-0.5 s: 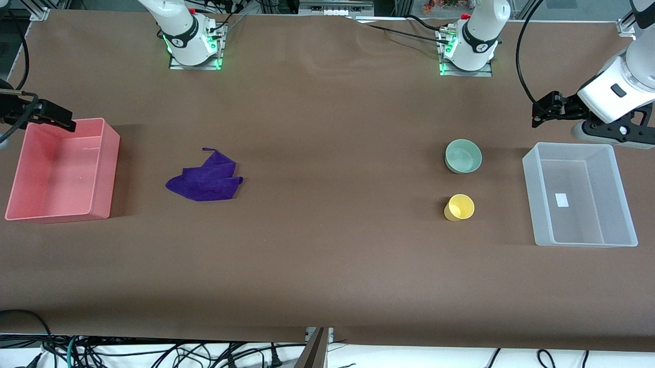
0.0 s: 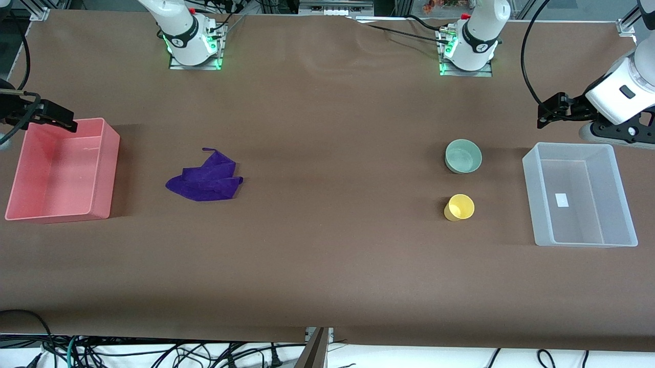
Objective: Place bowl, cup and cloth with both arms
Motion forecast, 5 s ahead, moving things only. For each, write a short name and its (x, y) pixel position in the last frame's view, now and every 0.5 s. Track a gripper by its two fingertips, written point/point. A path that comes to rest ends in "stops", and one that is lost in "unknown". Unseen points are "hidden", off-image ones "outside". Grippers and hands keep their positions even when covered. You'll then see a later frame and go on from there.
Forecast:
purple cloth: (207, 179) (207, 179) (207, 179) (207, 179) (207, 179) (207, 179) (212, 181) (209, 184) (117, 159) (76, 151) (48, 147)
green bowl: (463, 156) (463, 156) (463, 156) (463, 156) (463, 156) (480, 156) (560, 148) (574, 181) (564, 189) stops
robot's left gripper: (540, 125)/(582, 130) (527, 124)/(566, 131) (498, 138)/(526, 155) (472, 154)/(492, 173) (466, 162)/(473, 173) (485, 173)/(486, 173) (568, 167)/(568, 168) (581, 199)/(581, 200) (584, 198)/(590, 213) (558, 173)/(580, 198) (485, 198)/(511, 213)
robot's right gripper: (29, 126)/(73, 128) (32, 128)/(76, 130) (60, 144)/(101, 144) (159, 178)/(190, 173) (190, 175)/(217, 171) (206, 181)/(231, 177) (213, 185)/(229, 182) (208, 186)/(213, 186) (112, 166)/(118, 164) (23, 144)/(29, 142) (26, 144)/(43, 139)

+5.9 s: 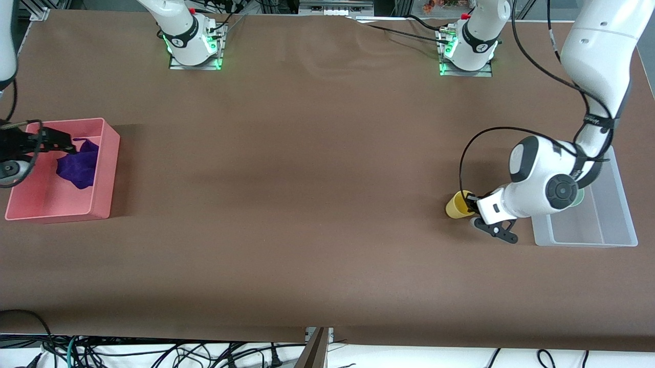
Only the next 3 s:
yellow cup: (461, 205) (521, 194) (577, 183) (569, 190) stops
robot's left gripper: (470, 209)/(472, 209) (547, 188)/(548, 189) (591, 192)/(592, 193) (580, 188)/(592, 203) (569, 151)/(601, 173) (550, 132)/(594, 144) (546, 131)/(586, 138)
robot's right gripper: (35, 162)/(74, 151) (1, 159)/(50, 150) (26, 133)/(72, 130) (36, 125)/(79, 125) stops

